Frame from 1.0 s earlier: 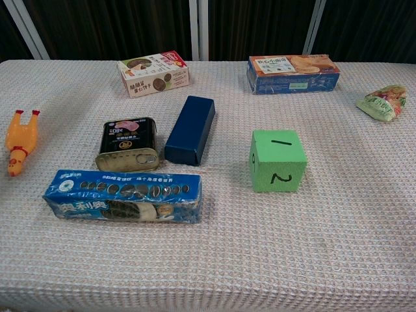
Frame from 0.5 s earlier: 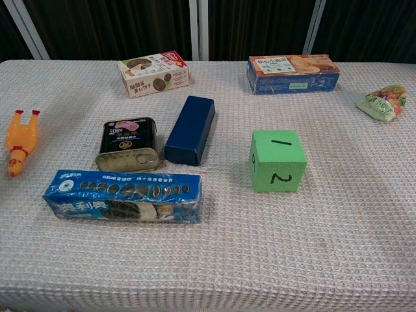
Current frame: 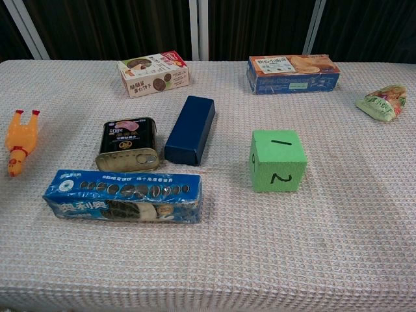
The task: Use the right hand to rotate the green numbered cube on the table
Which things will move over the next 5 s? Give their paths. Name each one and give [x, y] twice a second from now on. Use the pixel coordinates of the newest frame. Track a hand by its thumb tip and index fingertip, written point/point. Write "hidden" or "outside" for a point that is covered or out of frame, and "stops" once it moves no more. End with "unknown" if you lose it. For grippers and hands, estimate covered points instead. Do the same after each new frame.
green numbered cube: [277, 161] [277, 161] [274, 161] [266, 162] [261, 162] [258, 154] [261, 138] [274, 135] [292, 150] [315, 150] [317, 151]
right robot hand: outside [357, 169]/[320, 97] [298, 174]/[268, 106] [283, 181]/[255, 112] [274, 188]/[244, 118] [257, 173]/[236, 102] [258, 155]/[242, 81] [277, 150]/[265, 78] [300, 167]/[281, 98] [326, 166]/[304, 98] [350, 163]/[314, 82]

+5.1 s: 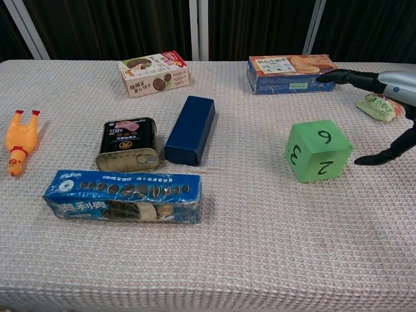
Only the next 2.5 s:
green numbered cube: [317, 151] [317, 151] [317, 151] [301, 138] [292, 131] [298, 144]
right robot hand: [354, 162]/[316, 79] [352, 172]/[300, 106] [315, 166]/[273, 106] [298, 151]/[263, 86] [296, 136]/[290, 67] [307, 150]/[302, 83]

